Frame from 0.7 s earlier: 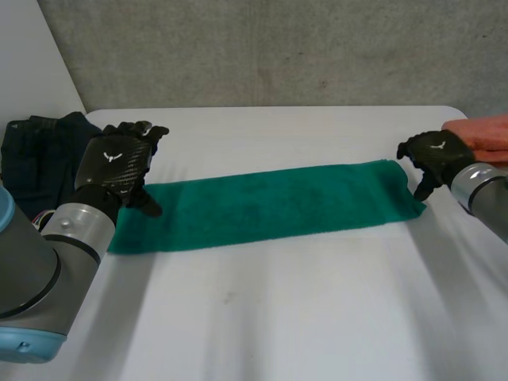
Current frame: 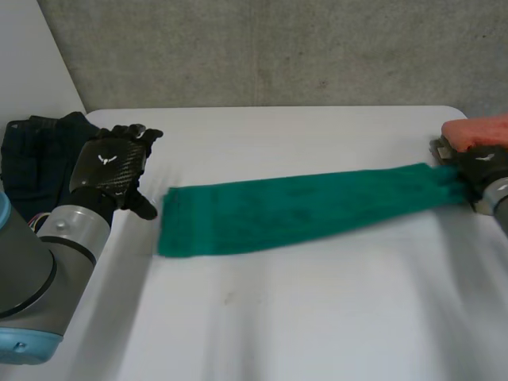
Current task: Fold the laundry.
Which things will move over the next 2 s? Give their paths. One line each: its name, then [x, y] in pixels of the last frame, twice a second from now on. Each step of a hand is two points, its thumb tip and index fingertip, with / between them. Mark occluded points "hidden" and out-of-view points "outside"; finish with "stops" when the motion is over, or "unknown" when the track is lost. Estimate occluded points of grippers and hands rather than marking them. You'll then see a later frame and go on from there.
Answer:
green towel: [306, 210] [325, 198] [297, 208] [269, 218] [240, 228]
left robot hand: [154, 215]/[162, 133] [139, 212]/[144, 128] [143, 207]/[149, 122] [148, 203]/[154, 116] [152, 198]/[159, 110]
right robot hand: [456, 187]/[444, 167] [331, 117]/[306, 103] [310, 155]/[282, 124] [288, 193]/[257, 145] [267, 231]/[233, 166]

